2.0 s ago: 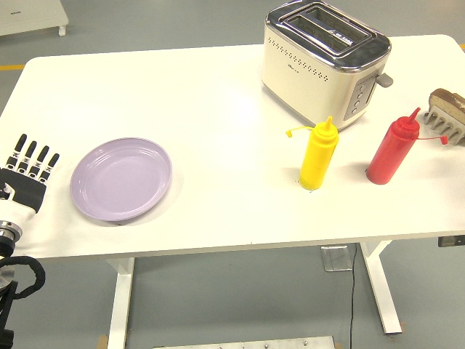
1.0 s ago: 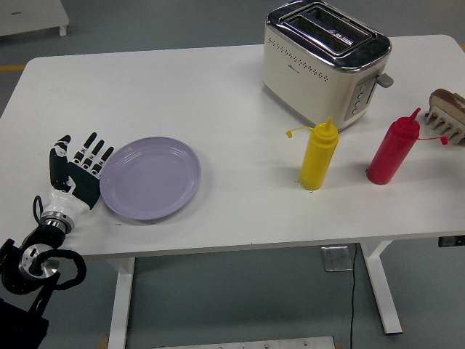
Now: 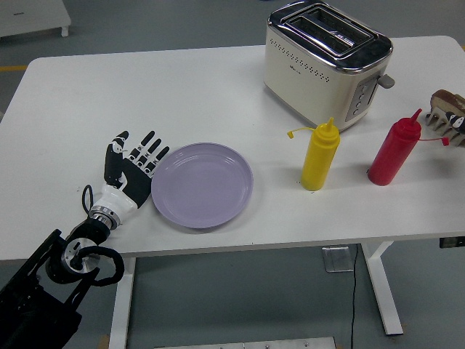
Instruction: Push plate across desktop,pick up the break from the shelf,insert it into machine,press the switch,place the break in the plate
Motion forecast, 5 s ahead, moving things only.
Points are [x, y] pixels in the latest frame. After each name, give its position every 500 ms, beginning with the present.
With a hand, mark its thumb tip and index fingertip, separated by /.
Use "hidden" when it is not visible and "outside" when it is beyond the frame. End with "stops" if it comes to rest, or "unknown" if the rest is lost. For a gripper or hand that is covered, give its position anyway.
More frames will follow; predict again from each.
purple plate: [202, 185] [217, 189] [227, 190] stops
slice of bread: [450, 111] [451, 111] [452, 108] [449, 97] [446, 68] [440, 21] [428, 6] hidden [361, 2] [342, 5] [333, 9]
left hand: [126, 133]/[153, 132] [145, 133]/[171, 133] [156, 132]/[182, 132] [141, 126]/[168, 125] [54, 89]/[88, 81] [1, 100]/[37, 87] [0, 112]/[20, 96] [0, 116]/[11, 100] [0, 115]/[14, 100] [0, 117]/[18, 102] [0, 118]/[19, 103]
right hand: [447, 114]/[464, 95] [449, 109]/[464, 96] [453, 104]/[464, 89] [459, 83]/[464, 70] [464, 60]/[464, 38] outside outside outside outside outside outside

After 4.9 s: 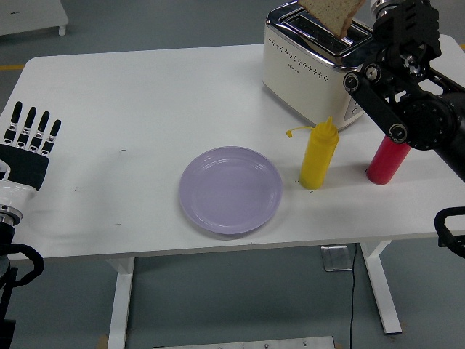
slice of bread: [333, 8] [331, 15] [329, 20] [327, 23] [315, 30] stops
right hand: outside [339, 0]/[347, 0] [333, 0]/[341, 0] [325, 3]/[334, 0] [319, 0]/[329, 0] [368, 0]/[379, 0] [410, 0]/[420, 0] [416, 18]/[418, 12] [412, 41]/[412, 34] [402, 62]/[402, 57] [393, 73]/[393, 70]

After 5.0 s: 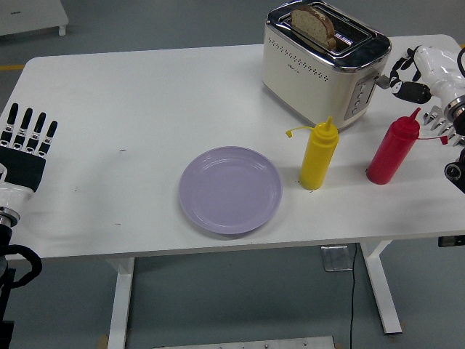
right hand: [393, 73]/[393, 70] [386, 81]/[386, 76] [384, 80]/[384, 76] [382, 83]/[382, 79] [382, 86]/[381, 82] [382, 85]/[381, 82] [391, 75]/[390, 71] [411, 48]/[410, 43] [407, 11]/[410, 7] [356, 7]/[368, 0] [326, 14]/[338, 0]

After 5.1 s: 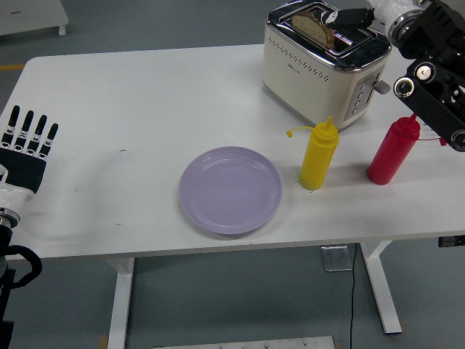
slice of bread: [312, 36] [312, 36] [312, 36] [312, 36] [312, 36] [312, 35] [317, 19] [328, 2] hidden hidden [241, 73]
right hand: [322, 15]/[333, 0] [308, 24]/[322, 0] [302, 28]/[318, 0] [297, 33]/[313, 5] [305, 28]/[315, 8] [310, 25]/[317, 9] [315, 5]/[322, 0] outside outside outside [238, 38]/[234, 31]

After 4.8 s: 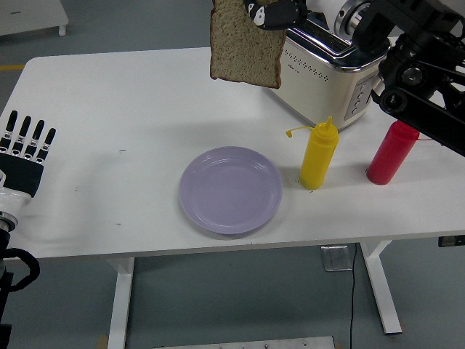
slice of bread: [247, 41] [232, 122] [226, 155] [225, 165] [226, 173] [228, 176] [228, 179] stops
right hand: [248, 2]/[243, 0] [223, 92]/[220, 78] [217, 127]/[214, 113] [218, 137]/[216, 124] [220, 145]/[218, 132] [222, 148]/[220, 134] [221, 149]/[212, 116] [211, 101]/[203, 49] [257, 0]/[256, 0] [442, 81]/[464, 25] outside

